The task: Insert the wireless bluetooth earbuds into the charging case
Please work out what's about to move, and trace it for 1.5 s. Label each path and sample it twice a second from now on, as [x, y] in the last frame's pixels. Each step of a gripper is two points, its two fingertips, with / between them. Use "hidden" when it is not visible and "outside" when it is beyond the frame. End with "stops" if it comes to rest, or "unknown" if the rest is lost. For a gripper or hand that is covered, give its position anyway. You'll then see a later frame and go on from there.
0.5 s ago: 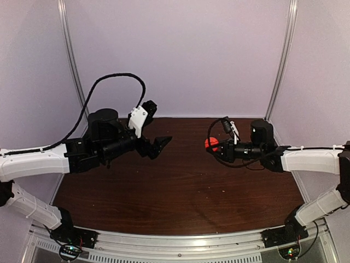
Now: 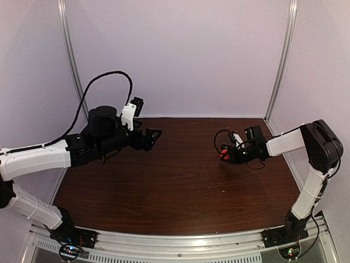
robot's left gripper: [142, 124]/[161, 132] [132, 134]/[150, 137] [119, 134]/[136, 132] [107, 132]/[124, 129]
robot's right gripper: [222, 158]/[225, 159] [223, 158]/[230, 159] [230, 136]/[245, 137] [238, 123]/[255, 123]

